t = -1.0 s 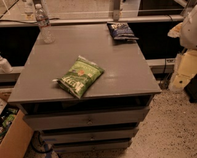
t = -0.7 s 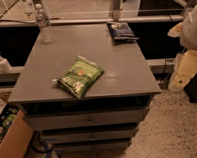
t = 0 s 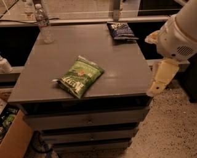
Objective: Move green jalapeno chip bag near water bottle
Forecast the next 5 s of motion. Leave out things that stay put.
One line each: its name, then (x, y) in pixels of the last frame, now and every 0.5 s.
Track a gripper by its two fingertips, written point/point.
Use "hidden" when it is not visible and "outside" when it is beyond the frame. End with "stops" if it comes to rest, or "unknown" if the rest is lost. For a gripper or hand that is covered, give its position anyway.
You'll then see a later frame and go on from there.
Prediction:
green jalapeno chip bag: (80, 77) (80, 77) (80, 77) (80, 77) (80, 77) (80, 77) (80, 77) (80, 77) (80, 77) (78, 73) (76, 69)
robot gripper: (151, 94)/(146, 40) (140, 96)/(134, 42) (129, 95)/(125, 40) (116, 93)/(114, 36) (98, 90)/(98, 31) (101, 89)/(100, 38) (105, 88)/(101, 44) (96, 89)/(93, 50) (90, 90)/(88, 56) (87, 82)/(86, 61) (83, 73)/(84, 65)

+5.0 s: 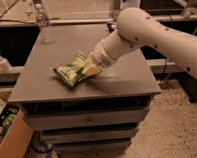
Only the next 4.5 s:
green jalapeno chip bag: (76, 69) (76, 67) (76, 66) (73, 57) (70, 41) (66, 37) (59, 37) (57, 41) stops
robot gripper: (83, 73)/(84, 65) (82, 67)/(82, 61) (81, 64)/(82, 60) (79, 54)/(80, 49) (77, 38)/(78, 34) (71, 33)/(72, 29) (63, 34)/(65, 29) (61, 37)/(62, 33) (61, 39)/(62, 35) (61, 45)/(62, 33)

